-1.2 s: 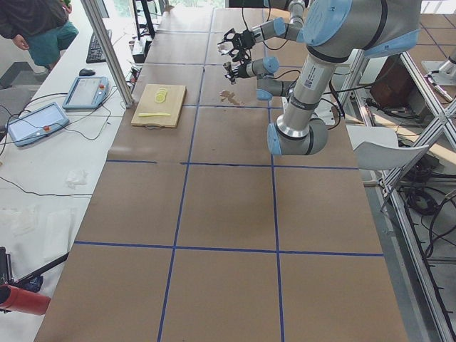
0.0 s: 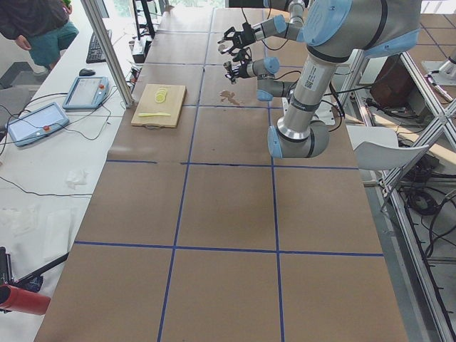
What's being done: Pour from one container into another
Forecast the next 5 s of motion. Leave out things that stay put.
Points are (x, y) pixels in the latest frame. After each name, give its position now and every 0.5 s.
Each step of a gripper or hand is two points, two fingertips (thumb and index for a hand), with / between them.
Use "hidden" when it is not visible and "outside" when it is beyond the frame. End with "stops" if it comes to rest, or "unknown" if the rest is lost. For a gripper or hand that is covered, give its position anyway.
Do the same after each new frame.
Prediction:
steel jigger: (230, 73) (231, 74) (230, 75) (229, 77) (225, 81) (220, 90) (215, 104) (212, 114) (210, 119) stops
small clear glass cup: (223, 48) (223, 46) (223, 45) (224, 43) (223, 41) (221, 38) (220, 36) (222, 41) (225, 45) (229, 50) (233, 55)
robot's left gripper: (226, 77)/(228, 75) (226, 77)/(228, 75) (227, 79)/(229, 77) (224, 80)/(226, 78) (219, 84)/(221, 81) (215, 94)/(216, 91) (210, 107)/(211, 104) (206, 119)/(207, 116) (203, 124)/(204, 120) stops
robot's right gripper: (220, 54)/(217, 45) (220, 52)/(217, 44) (220, 48)/(218, 41) (221, 48)/(219, 41) (219, 46)/(219, 41) (218, 42)/(218, 37) (216, 39)/(218, 35) (217, 43)/(219, 39) (223, 51)/(224, 47) (230, 55)/(231, 51) (231, 57)/(232, 53)

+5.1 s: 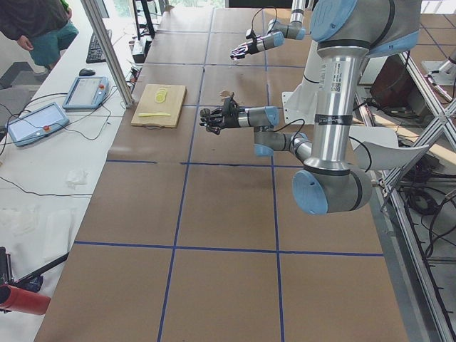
steel jigger: (206, 120) (205, 120) (205, 120) (204, 120) (204, 120) (204, 120) (204, 120) (204, 129) (204, 140) (205, 156) (208, 163)
robot's left gripper: (200, 124)/(201, 121) (200, 124)/(201, 121) (199, 124)/(200, 121) (199, 124)/(200, 121) (199, 124)/(200, 121) (199, 124)/(200, 121) (199, 125)/(200, 121) (199, 131)/(200, 127) (197, 146)/(197, 142) (199, 165)/(199, 161) (202, 170)/(202, 166)
robot's right gripper: (231, 58)/(232, 54) (231, 60)/(232, 56) (231, 60)/(232, 56) (231, 61)/(233, 55) (232, 62)/(235, 55) (237, 63)/(239, 55) (245, 59)/(247, 51) (253, 49)/(254, 40) (248, 29)/(248, 21) (246, 23)/(245, 16) (245, 19)/(243, 11)

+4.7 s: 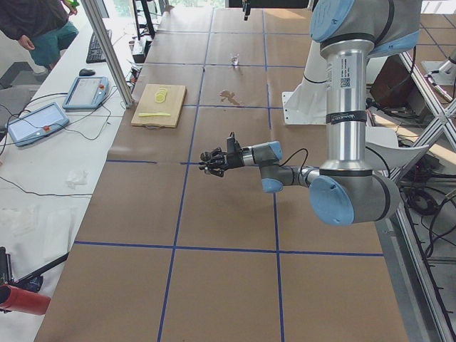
steel jigger: (206, 163) (210, 163) (214, 163) (219, 162) (222, 162) (222, 162) (223, 162) (224, 162) stops
human hand on the right: (76, 9)/(76, 14) (77, 6)/(77, 12) (77, 5)/(77, 10) (74, 6)/(75, 11) (75, 6)/(75, 10) (81, 1)/(81, 6) outside outside outside (76, 6)/(76, 11) (78, 4)/(78, 9)
robot's left gripper: (200, 168)/(200, 164) (203, 170)/(203, 166) (207, 168)/(207, 164) (214, 167)/(214, 163) (215, 166)/(215, 162) (215, 167)/(215, 163) (215, 166)/(215, 163) (216, 166)/(217, 163) (219, 166)/(219, 162) stops

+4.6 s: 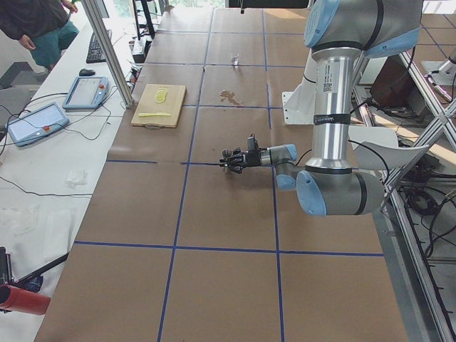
robot's left gripper: (220, 165)/(220, 162) (220, 166)/(221, 160) (222, 169)/(223, 157) (224, 170)/(224, 156) (225, 171)/(226, 156) (226, 172)/(227, 157) (229, 173)/(230, 158) (233, 174)/(235, 159) (237, 178)/(239, 162) (243, 174)/(245, 158) (249, 170)/(252, 154)

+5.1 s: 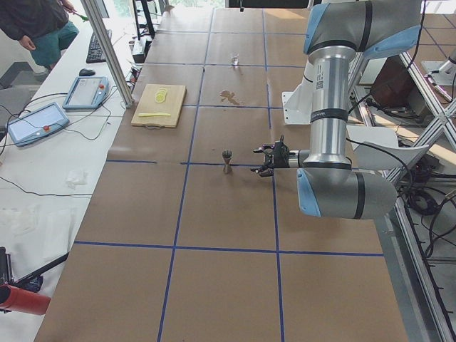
robot's left gripper: (251, 169)/(254, 152) (259, 155)/(262, 137) (260, 135)/(263, 116) (257, 119)/(260, 100) (241, 112)/(247, 93) (222, 105)/(229, 87) (204, 109)/(213, 92) (192, 131)/(202, 114) (180, 173)/(193, 156) (171, 232)/(187, 214) (179, 245)/(194, 225)

